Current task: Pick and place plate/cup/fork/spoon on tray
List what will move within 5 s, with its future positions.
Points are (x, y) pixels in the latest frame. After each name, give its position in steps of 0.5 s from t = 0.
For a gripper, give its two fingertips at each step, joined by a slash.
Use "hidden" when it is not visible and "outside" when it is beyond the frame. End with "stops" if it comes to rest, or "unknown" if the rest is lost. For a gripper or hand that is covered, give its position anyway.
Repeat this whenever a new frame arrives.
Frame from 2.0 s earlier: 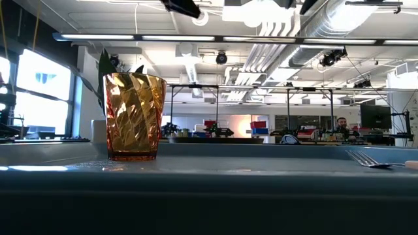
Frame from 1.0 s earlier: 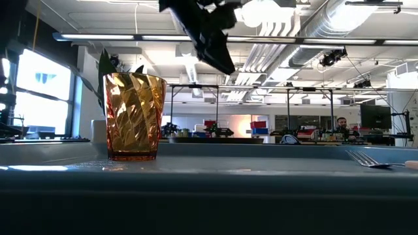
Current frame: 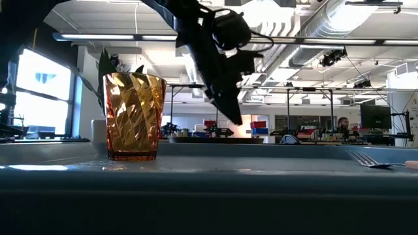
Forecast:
black plate: (216, 142) (216, 142) (216, 142) (216, 142) (220, 138) (225, 135) (233, 129) (246, 121) (257, 102) (267, 80) (271, 60)
robot's left gripper: (236, 121)/(239, 122) (233, 136)/(235, 138) (230, 145)/(234, 148) (231, 148)/(233, 150) (232, 146)/(232, 146) (234, 137)/(234, 137) (242, 125)/(242, 125) (253, 110)/(253, 110) (243, 96)/(243, 96) (243, 67)/(243, 67) (223, 36)/(223, 36)

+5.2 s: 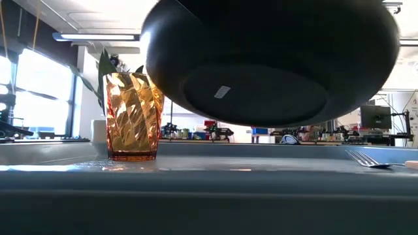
black plate: (270, 52) (246, 55) (246, 74) (240, 91) (230, 110) (229, 135) (228, 145) stops
robot's left gripper: (212, 21)/(212, 21) (169, 14)/(169, 14) (166, 50)/(166, 50) (150, 73)/(146, 73) (148, 76)/(123, 71) (165, 46)/(145, 36) (194, 25)/(188, 22) (168, 9)/(165, 7) (129, 21)/(128, 20) (113, 27)/(113, 27) (108, 29)/(110, 29)
robot's right gripper: outside/(321, 3) outside outside/(319, 0) outside/(319, 0) outside/(319, 0) outside/(320, 0) outside/(321, 0) outside/(318, 4) (325, 46)/(336, 47) (333, 85)/(345, 85) (323, 120)/(335, 121)

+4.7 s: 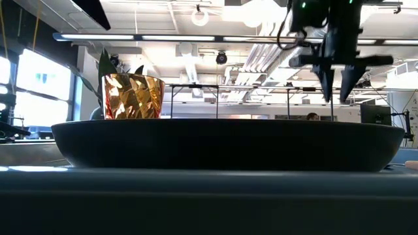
spoon with wooden handle: hidden hidden hidden hidden hidden hidden hidden (306, 99) (346, 86) (385, 90) (393, 129)
robot's right gripper: (328, 100)/(340, 101) (317, 128)/(329, 130) (317, 136)/(328, 139) (316, 152)/(327, 154) (324, 155)/(326, 155) (314, 146)/(316, 146) (292, 123)/(293, 124) (295, 99)/(297, 99) (338, 86)/(340, 87) (374, 90)/(378, 91) (374, 128)/(378, 129)

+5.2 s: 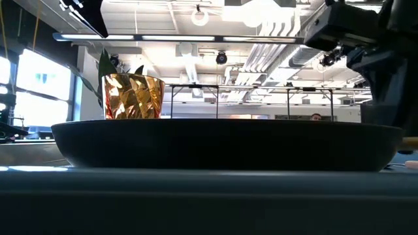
spoon with wooden handle: (397, 144) hidden hidden hidden hidden (394, 168) stops
robot's left gripper: (105, 36)/(107, 37) (105, 36)/(107, 37) (105, 36)/(107, 37) (105, 36)/(107, 37) (105, 36)/(107, 37) (105, 37)/(107, 37) (99, 40)/(100, 39) (115, 27)/(115, 22) (117, 50)/(115, 44) (109, 56)/(106, 50) (106, 55)/(102, 50)
robot's right gripper: (384, 141)/(389, 142) (407, 164)/(413, 165) (397, 163)/(413, 167) (393, 162)/(413, 167) (389, 161)/outside (386, 145)/(417, 152) (334, 62)/(353, 73) (321, 34)/(333, 43) (322, 27)/(331, 35) (322, 25)/(331, 32) (326, 12)/(333, 20)

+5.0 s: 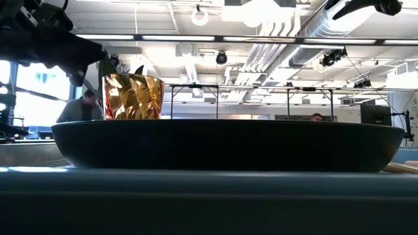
robot's right gripper: (326, 12)/(333, 20) outside outside (375, 2)/(361, 17) (369, 32)/(355, 46) stops

